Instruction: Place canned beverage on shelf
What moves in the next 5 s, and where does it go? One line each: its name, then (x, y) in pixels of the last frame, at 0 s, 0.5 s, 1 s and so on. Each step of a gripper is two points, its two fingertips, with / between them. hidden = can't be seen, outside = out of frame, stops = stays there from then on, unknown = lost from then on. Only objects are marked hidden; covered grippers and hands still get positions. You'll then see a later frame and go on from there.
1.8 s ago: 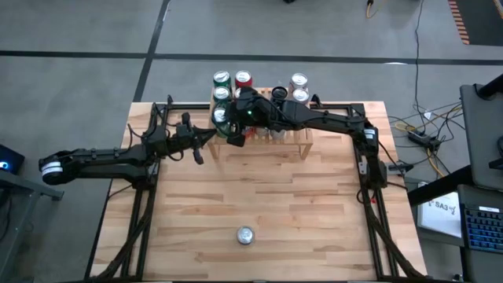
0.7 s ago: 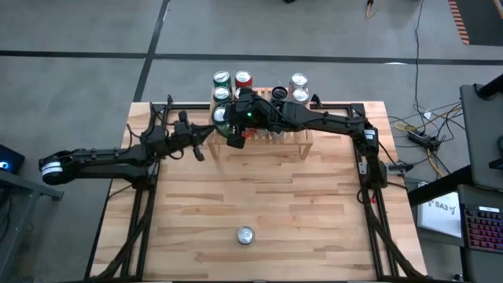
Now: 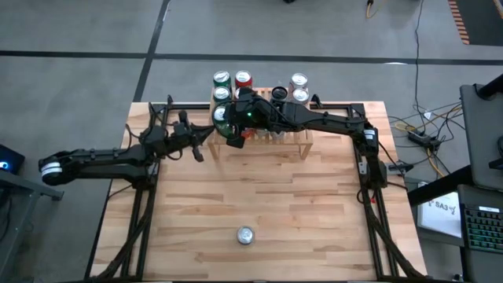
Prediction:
robot's left gripper: (215, 127)/(215, 127) (215, 126)/(215, 126) (211, 127)/(211, 127) (213, 118)/(213, 118) (219, 117)/(219, 117) (216, 113)/(216, 113) stops
robot's right gripper: (224, 115)/(225, 115) (225, 117)/(225, 116) (227, 116)/(227, 116) (248, 116)/(248, 115) (251, 112)/(251, 112) (235, 110)/(235, 110) (225, 114)/(225, 114) (223, 115)/(224, 115) stops

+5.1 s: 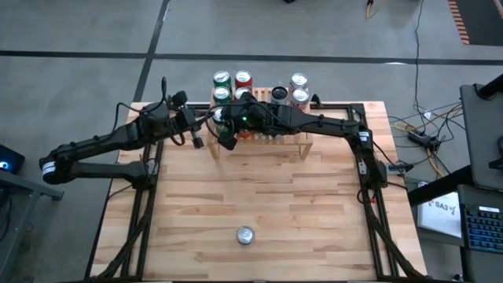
robot's left gripper: (214, 113)/(214, 113) (215, 116)/(215, 116) (215, 116)/(215, 116) (214, 113)/(214, 113) (214, 112)/(214, 112) (211, 128)/(211, 128) (214, 125)/(214, 125) (212, 120)/(212, 120) (213, 125)/(213, 125) (213, 126)/(213, 126) (211, 142)/(211, 142)
robot's right gripper: (222, 118)/(222, 118) (223, 114)/(223, 114) (225, 116)/(225, 116) (223, 117)/(223, 117) (223, 118)/(223, 118) (223, 119)/(223, 118) (223, 118)/(223, 118) (222, 118)/(222, 118) (224, 114)/(224, 114) (225, 114)/(225, 114) (233, 113)/(233, 113)

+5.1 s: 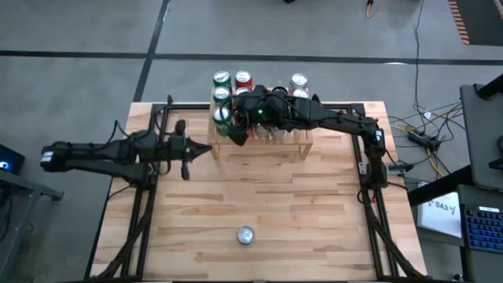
robot's left gripper: (211, 147)/(211, 147) (218, 160)/(218, 160) (224, 183)/(224, 183) (222, 215)/(222, 215) (226, 237)/(226, 237) (232, 243)/(232, 243) (233, 241)/(233, 241) (234, 239)/(234, 239) (236, 236)/(236, 236) stops
robot's right gripper: (232, 112)/(232, 112) (230, 133)/(230, 133) (255, 190)/(255, 190) (265, 237)/(265, 237) (265, 245)/(265, 244) (262, 246)/(262, 246) (260, 242)/(260, 240) (257, 243)/(260, 224) (253, 243)/(256, 224) (246, 244)/(248, 225) (245, 240)/(247, 225)

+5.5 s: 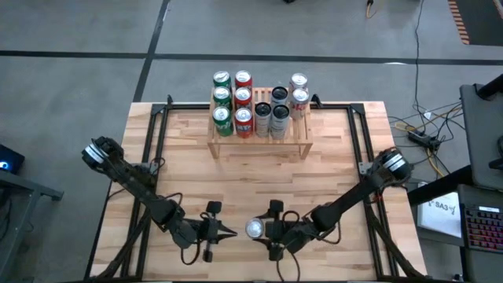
silver and red soda can: (255, 228) (276, 192) (295, 159) (302, 140) (302, 130) (301, 128) (299, 126) stops
robot's left gripper: (237, 235)/(237, 235) (232, 229)/(232, 229) (226, 199)/(226, 199) (227, 173)/(227, 173) stops
robot's right gripper: (252, 237)/(253, 220) (268, 208)/(267, 191) (293, 165)/(295, 149) (298, 144)/(302, 130) (297, 133)/(302, 120) (297, 129)/(302, 117) (292, 128)/(297, 116) (292, 130)/(299, 115) (295, 128)/(301, 113) (301, 125)/(308, 109) (304, 120)/(310, 105)

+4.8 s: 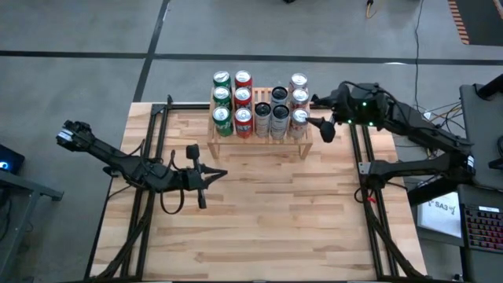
robot's left gripper: (227, 172)/(227, 172) (227, 172)/(227, 172) (227, 172)/(227, 172) (227, 172)/(227, 172) (227, 172)/(227, 172) (209, 177)/(209, 177) (199, 169)/(199, 169) (192, 161)/(192, 161) (190, 162)/(190, 162) (194, 165)/(194, 165) (195, 159)/(195, 159)
robot's right gripper: (305, 119)/(312, 104) (303, 123)/(305, 117) (299, 120)/(299, 120) (303, 121)/(303, 121) (302, 119)/(302, 119) (299, 145)/(299, 145) (308, 154)/(308, 154) (322, 154)/(322, 154) (327, 157)/(327, 157) (321, 163)/(321, 163) (315, 163)/(315, 163)

